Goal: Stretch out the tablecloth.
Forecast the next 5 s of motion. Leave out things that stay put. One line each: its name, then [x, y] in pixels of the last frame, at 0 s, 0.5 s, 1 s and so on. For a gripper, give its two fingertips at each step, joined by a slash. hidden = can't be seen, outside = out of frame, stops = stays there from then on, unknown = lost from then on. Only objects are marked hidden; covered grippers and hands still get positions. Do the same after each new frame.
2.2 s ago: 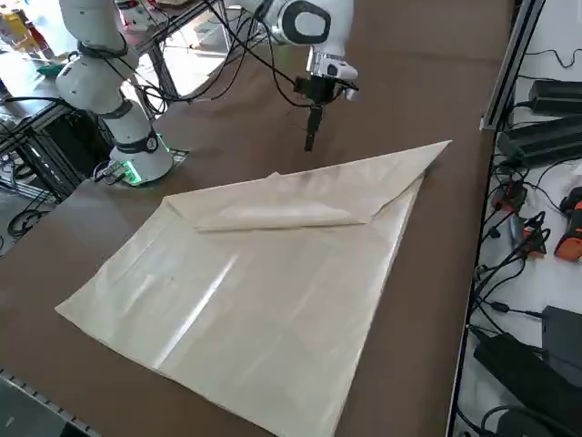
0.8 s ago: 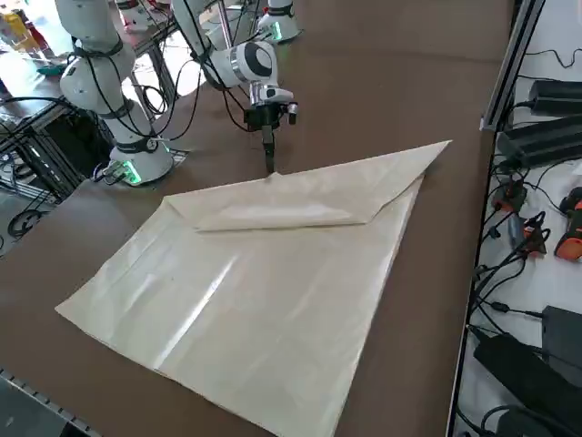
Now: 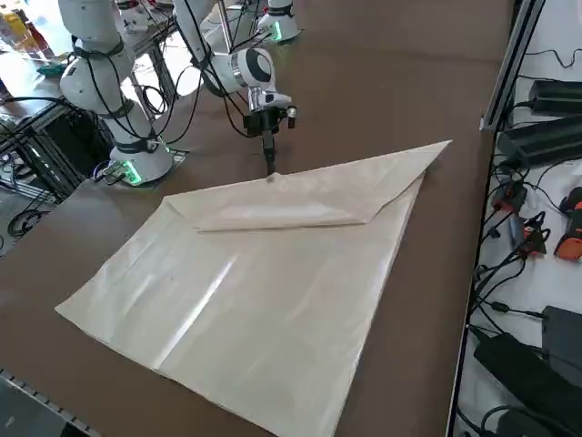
gripper: [272, 172]/[273, 177] [273, 177]/[273, 179] [273, 179]/[273, 180] [273, 179]/[273, 179] [274, 179]/[274, 179] [275, 177]/[276, 178] [277, 175]/[277, 176] [278, 175]/[278, 175] [280, 172]/[280, 172] [284, 163]/[284, 163] [284, 149]/[284, 149]

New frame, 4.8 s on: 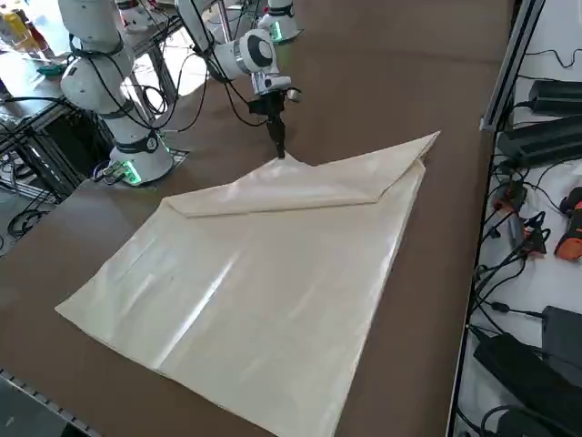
cream tablecloth: [264, 283] [264, 279] [268, 275] [272, 272] [276, 269] [275, 266] [273, 264] stops
gripper: [283, 157]/[283, 157] [285, 139]/[285, 139] [287, 118]/[287, 118] [286, 109]/[286, 108] [281, 107]/[282, 107] [276, 103]/[276, 103] [271, 97]/[271, 97] [269, 87]/[270, 85] [267, 79]/[270, 75] [274, 79]/[284, 67] [304, 70]/[317, 56]

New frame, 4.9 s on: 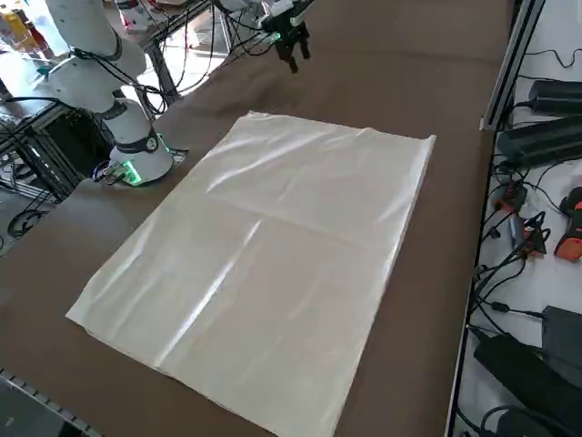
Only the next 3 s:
gripper: [296, 72]/[309, 58] [326, 65]/[338, 51] [349, 71]/[361, 55] [353, 85]/[365, 68] [341, 117]/[355, 96] [296, 76]/[319, 56] [268, 57]/[293, 38]

